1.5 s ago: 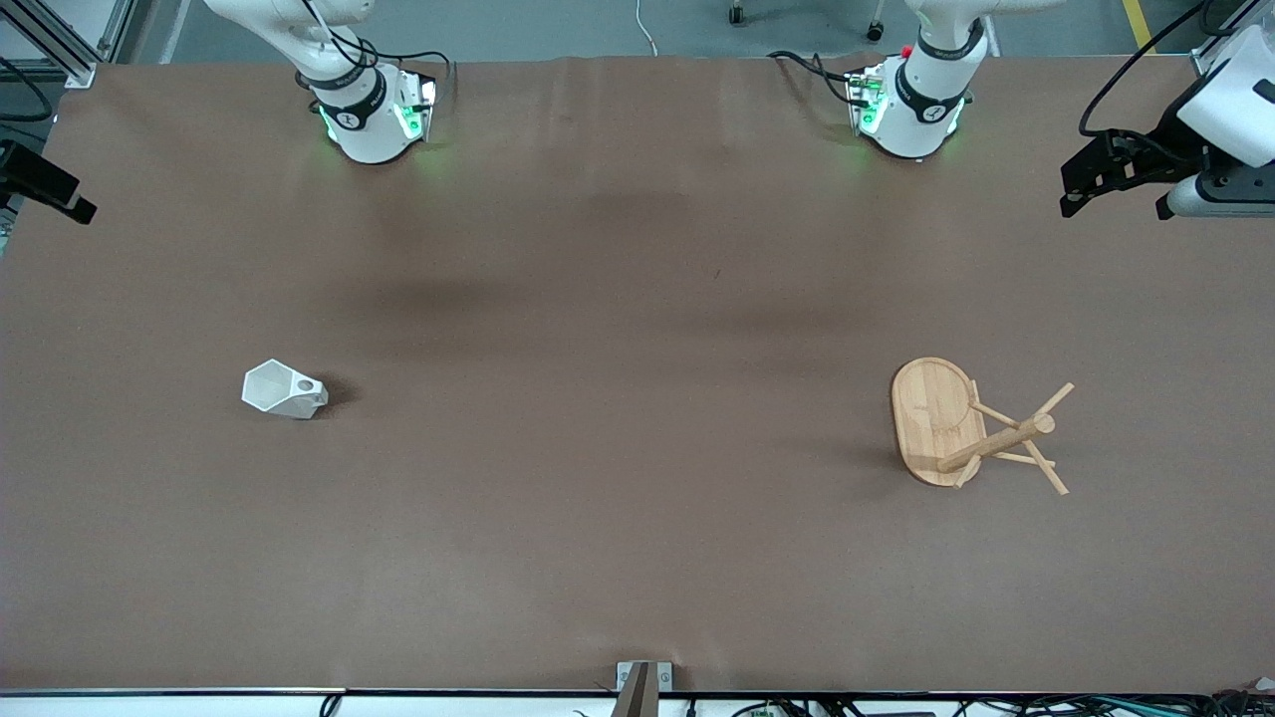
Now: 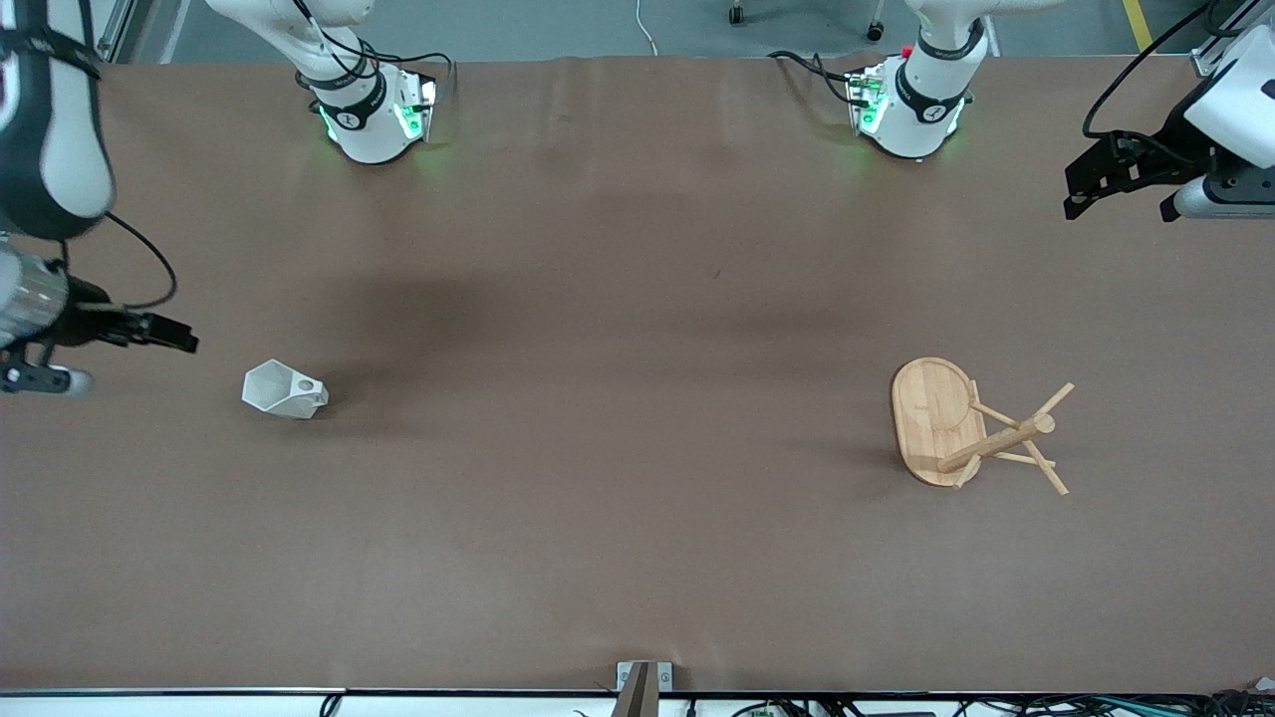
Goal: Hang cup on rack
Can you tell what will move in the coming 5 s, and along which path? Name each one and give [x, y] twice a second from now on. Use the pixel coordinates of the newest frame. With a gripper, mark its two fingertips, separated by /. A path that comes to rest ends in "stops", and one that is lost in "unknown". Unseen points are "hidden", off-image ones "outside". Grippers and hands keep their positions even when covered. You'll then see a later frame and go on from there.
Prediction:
white faceted cup: [283, 388] [283, 388] [283, 388] [284, 393] [269, 390] [392, 362] [556, 305] [659, 267] [675, 257] [677, 253] [683, 244]
robot's left gripper: [1071, 213]/[1159, 215] [1070, 214]/[1159, 216] [1070, 215]/[1158, 217] [1070, 215]/[1158, 217] [1070, 215]/[1158, 217] [1069, 215]/[1158, 217] [990, 202]/[1069, 217] [815, 134]/[884, 181] [749, 156]/[796, 224] [716, 168]/[756, 239] [688, 196]/[722, 265]
robot's right gripper: [125, 336]/[188, 342] [199, 377]/[252, 383] [237, 388]/[271, 392] [253, 389]/[266, 391] [240, 391]/[243, 390] [356, 376]/[358, 375] [550, 313]/[551, 311] [650, 272]/[652, 270] [664, 261]/[666, 259] [667, 257]/[669, 256] [675, 248]/[676, 247]

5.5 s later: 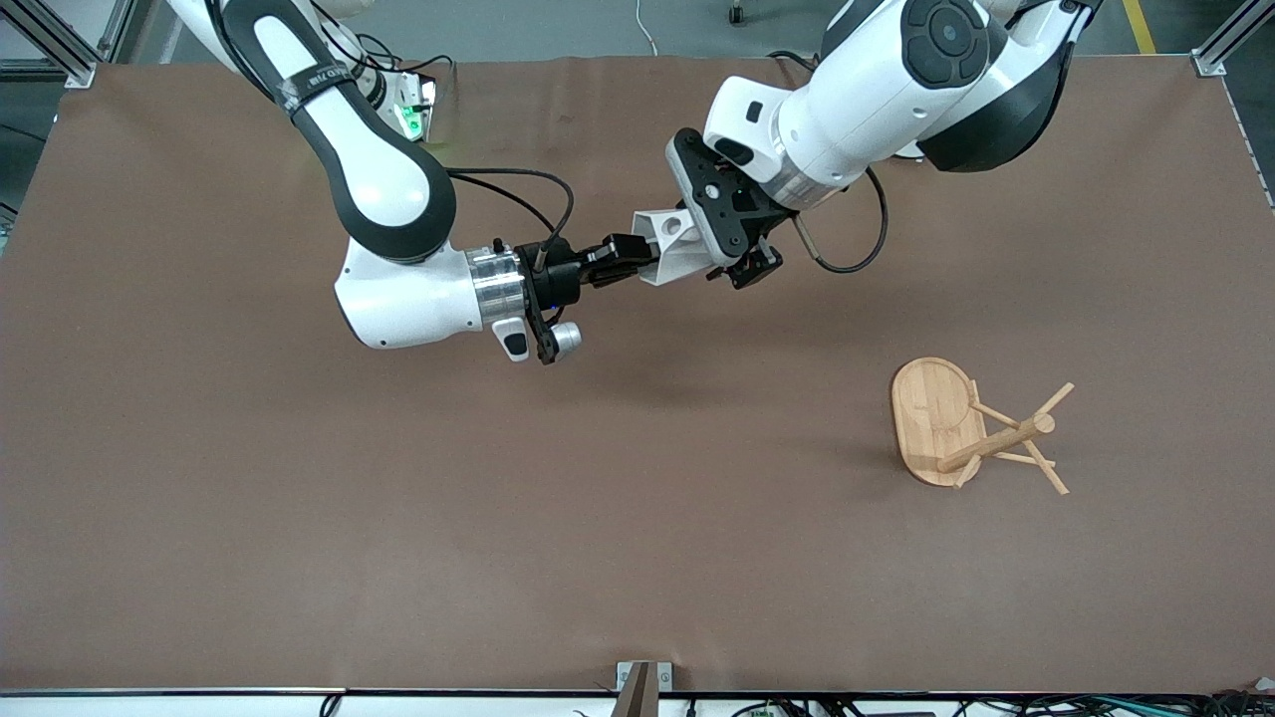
white faceted cup: [683, 243] [686, 247] [687, 252] [689, 264] [714, 301] [762, 336] [810, 371] [851, 373] [892, 365] [917, 374] [921, 384]
robot's left gripper: [684, 209]/[713, 273] [685, 214]/[709, 269] [688, 219]/[712, 273] [695, 232]/[724, 283] [711, 266]/[757, 303] [747, 313]/[801, 335] [804, 352]/[858, 365] [831, 342]/[880, 356] [874, 335]/[922, 348] [897, 345]/[945, 358] [896, 355]/[944, 367]
robot's right gripper: [676, 248]/[677, 247] [677, 248]/[681, 244] [635, 280]/[657, 264] [502, 335]/[539, 332] [283, 363]/[332, 373] [89, 326]/[162, 338] outside/[69, 260] outside/[81, 267] stops

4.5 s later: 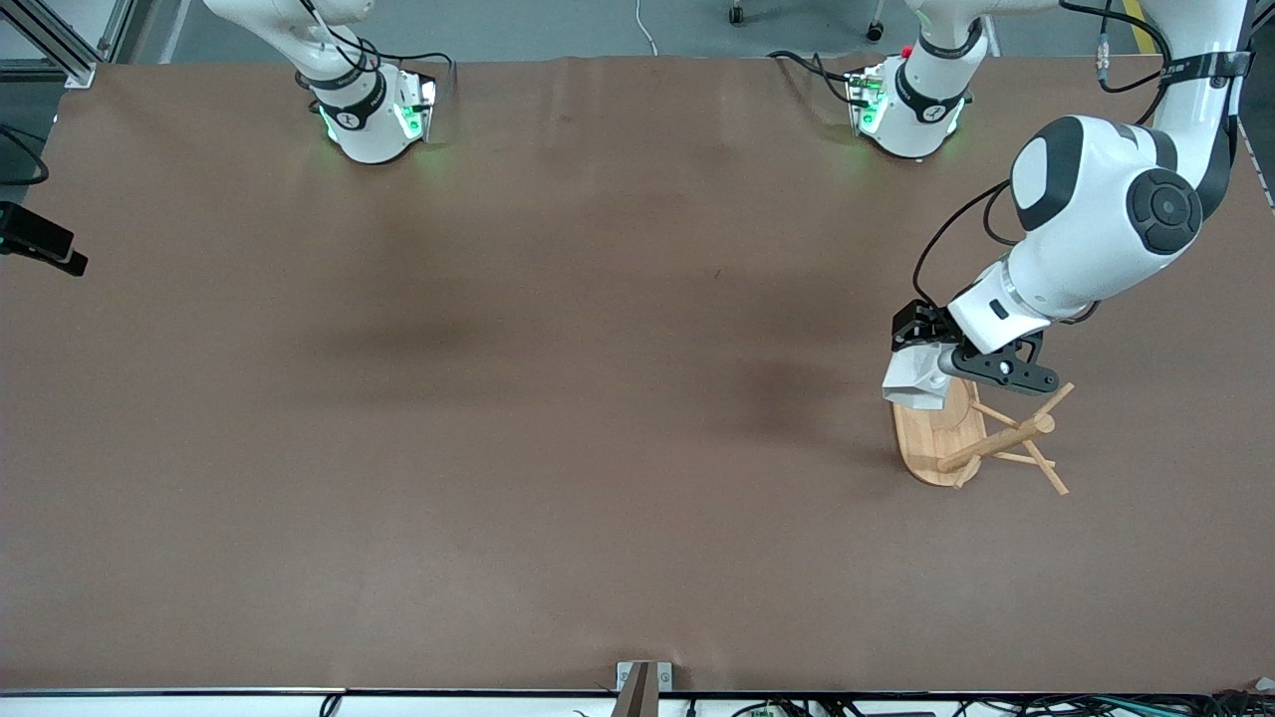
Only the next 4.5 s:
white faceted cup: [918, 374] [922, 385] [925, 396] [928, 406] [935, 409] [942, 412] [950, 416] [960, 422] [968, 428] [974, 434]
robot's left gripper: [898, 346]/[945, 358] [896, 356]/[944, 368] [896, 373]/[944, 385] [903, 379]/[950, 389] [913, 386]/[958, 394] [918, 388]/[964, 396] [920, 390]/[965, 397] [936, 394]/[981, 399] [934, 394]/[990, 401] [970, 342]/[1034, 348]

